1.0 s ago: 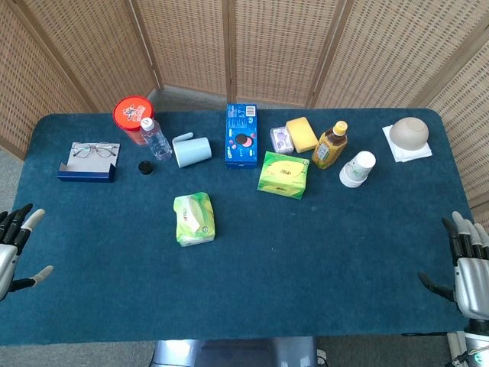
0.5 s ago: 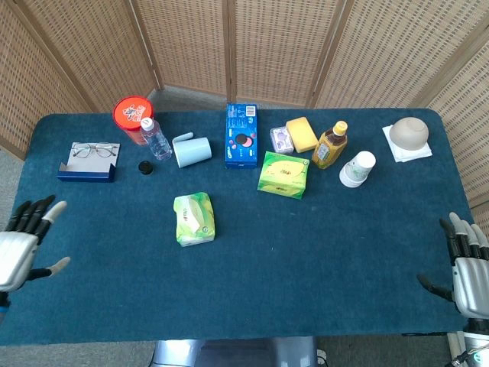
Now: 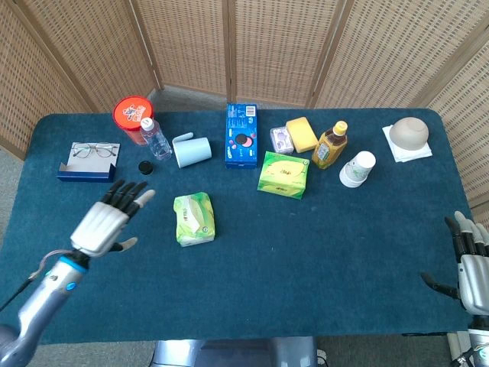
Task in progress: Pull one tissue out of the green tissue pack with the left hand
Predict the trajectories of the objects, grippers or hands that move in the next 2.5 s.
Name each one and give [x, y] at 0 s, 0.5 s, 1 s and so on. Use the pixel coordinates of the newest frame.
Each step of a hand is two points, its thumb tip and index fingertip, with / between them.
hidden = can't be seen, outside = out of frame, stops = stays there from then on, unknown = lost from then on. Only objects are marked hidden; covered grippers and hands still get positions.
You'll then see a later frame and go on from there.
white tissue: [189, 216] [189, 216] [189, 215] [183, 217] [170, 221] [154, 260]
left robot hand: [136, 239]/[153, 192] [177, 231]/[198, 190] [189, 223]/[204, 198] [180, 219]/[185, 212] [163, 226]/[169, 222] [137, 263]/[144, 260]
right robot hand: [422, 274]/[446, 218] [427, 272]/[454, 216] [429, 272]/[458, 215] [428, 273]/[455, 217] [425, 274]/[450, 218] [421, 276]/[444, 219]

